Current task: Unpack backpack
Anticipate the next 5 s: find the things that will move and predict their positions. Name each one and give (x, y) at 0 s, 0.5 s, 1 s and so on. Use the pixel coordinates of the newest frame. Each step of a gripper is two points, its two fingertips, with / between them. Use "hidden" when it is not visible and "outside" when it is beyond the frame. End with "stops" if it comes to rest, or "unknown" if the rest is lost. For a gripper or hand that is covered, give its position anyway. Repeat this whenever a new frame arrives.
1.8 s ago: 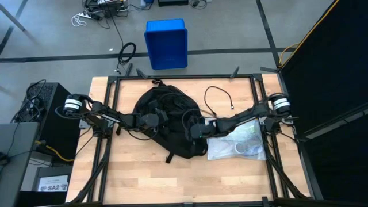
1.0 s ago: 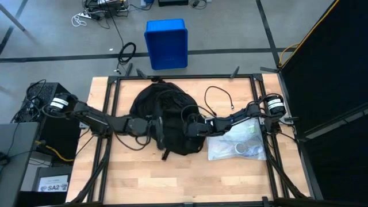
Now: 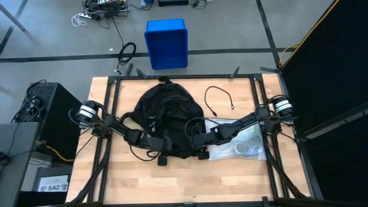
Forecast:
robot's left gripper: (177, 148)/(176, 152) (185, 147)/(185, 151) (187, 153)/(186, 157) (185, 159)/(184, 163) (185, 160)/(184, 163) (178, 159)/(177, 162) (166, 153)/(165, 157) (159, 120)/(160, 123) (155, 95)/(157, 98) (156, 83)/(159, 87) (164, 92)/(166, 98)
robot's right gripper: (193, 145)/(192, 141) (194, 147)/(194, 143) (186, 135)/(187, 131) (194, 138)/(194, 135) (203, 140)/(203, 136) (206, 137)/(206, 133) (205, 135)/(205, 132) (204, 116)/(205, 113) (193, 89)/(194, 87) (189, 89)/(190, 83) (183, 96)/(184, 87)

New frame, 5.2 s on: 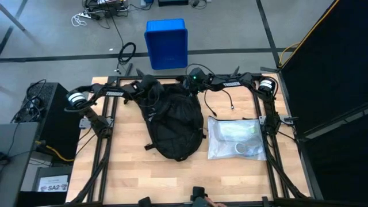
black backpack: (173, 120) (175, 115) (177, 110) (179, 106) (178, 116) (177, 123) (177, 122) (177, 122) (177, 121) (178, 117) (176, 117)
robot's left gripper: (164, 94)/(166, 99) (168, 87)/(168, 87) (166, 74)/(166, 74) (166, 81)/(166, 81) (166, 96)/(166, 96) (166, 83)/(168, 89) (175, 116)/(173, 124) (177, 145)/(175, 153) (181, 139)/(180, 146) (182, 124)/(182, 124) (179, 109)/(179, 109)
robot's right gripper: (182, 97)/(183, 90) (184, 85)/(184, 85) (188, 76)/(188, 76) (188, 82)/(188, 82) (187, 97)/(187, 97) (189, 90)/(190, 85) (191, 124)/(190, 116) (192, 147)/(190, 140) (194, 150)/(192, 143) (191, 145)/(189, 139) (190, 145)/(189, 140)

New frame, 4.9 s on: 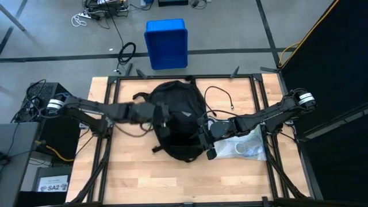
black backpack: (177, 119) (173, 109) (172, 107) (172, 106) (173, 106) (173, 106) (174, 106) stops
black smartphone: hidden (173, 130) (170, 126) (169, 125) (169, 124) (170, 124) (171, 123) (171, 122) (190, 113) (214, 101) (217, 103)
robot's left gripper: (180, 112)/(180, 112) (170, 99)/(170, 99) (168, 99)/(168, 99) (168, 99)/(168, 99) (168, 100)/(168, 100) (168, 101)/(168, 101) (168, 100)/(168, 100) (167, 101)/(167, 101) (166, 111)/(166, 111) (167, 117)/(167, 117) (167, 116)/(167, 116)
robot's right gripper: (190, 146)/(189, 140) (186, 143)/(184, 137) (166, 128)/(166, 122) (165, 127)/(166, 115) (169, 128)/(170, 115) (170, 129)/(172, 118) (170, 128)/(171, 117) (170, 131)/(169, 117) (192, 112)/(195, 99) (213, 106)/(219, 97) (218, 106)/(225, 98)

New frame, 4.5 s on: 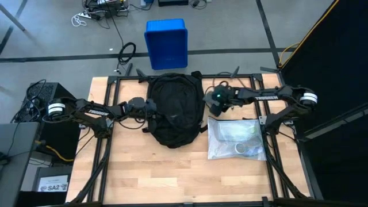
black smartphone: (214, 101) (217, 103) (219, 105) (222, 106) stops
robot's left gripper: (167, 117)/(167, 117) (167, 116)/(167, 116) (168, 114)/(168, 114) (169, 106)/(170, 113) (164, 95)/(166, 107) (172, 107)/(173, 118) (175, 109)/(176, 117) (175, 111)/(175, 111) (181, 110)/(181, 110) (176, 117)/(176, 117) (176, 131)/(176, 131)
robot's right gripper: (213, 106)/(219, 97) (218, 106)/(225, 98) (195, 104)/(197, 97) (188, 119)/(189, 114) (189, 118)/(190, 114) (184, 115)/(185, 111) (181, 117)/(181, 113) (179, 110)/(180, 107) (173, 119)/(174, 116) (187, 123)/(187, 121) (197, 131)/(197, 131)

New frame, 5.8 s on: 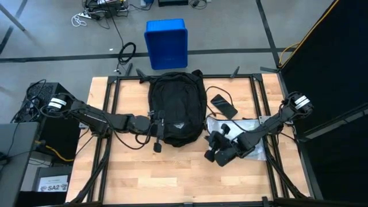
clear plastic zip pouch: (236, 139) (236, 139) (236, 139) (232, 138) (225, 138) (219, 137) (213, 147) (207, 160) (203, 171) (203, 172) (201, 168)
robot's left gripper: (178, 133)/(178, 133) (178, 133)/(178, 133) (178, 134)/(178, 134) (176, 134)/(176, 134) (176, 134)/(176, 134) (176, 134)/(176, 134) (178, 137)/(177, 138) (187, 139)/(185, 145) (189, 127)/(188, 136) (195, 132)/(193, 141) (197, 140)/(197, 140)
robot's right gripper: (205, 138)/(205, 138) (211, 128)/(211, 128) (208, 123)/(212, 119) (207, 122)/(215, 115) (215, 125)/(218, 122) (197, 129)/(197, 129) (189, 142)/(189, 142) (192, 153)/(192, 153) (193, 159)/(193, 159) (192, 158)/(192, 158) (194, 161)/(194, 161)

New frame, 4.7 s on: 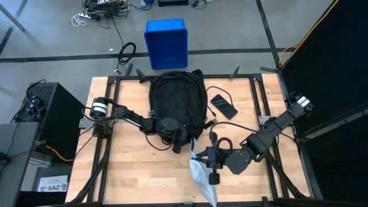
black backpack: (178, 108) (173, 112) (168, 116) (164, 119) stops
clear plastic zip pouch: (202, 172) (199, 165) (196, 158) (193, 151) (191, 143) (188, 136) (188, 136) (188, 136) (187, 138) (187, 141) (187, 141)
robot's left gripper: (197, 135)/(195, 140) (195, 138)/(195, 138) (181, 133)/(181, 133) (174, 117)/(174, 117) (162, 103)/(162, 103) (171, 147)/(171, 147) (172, 159)/(172, 159) (172, 160)/(172, 160) (173, 159)/(173, 159) (176, 157)/(176, 157) (177, 154)/(177, 154)
robot's right gripper: (192, 158)/(192, 158) (196, 166)/(196, 166) (198, 156)/(198, 156) (202, 130)/(202, 130) (192, 116)/(192, 116) (211, 131)/(211, 131) (216, 139)/(216, 139) (206, 148)/(206, 147) (192, 159)/(191, 150) (174, 158)/(175, 148) (171, 157)/(171, 148)

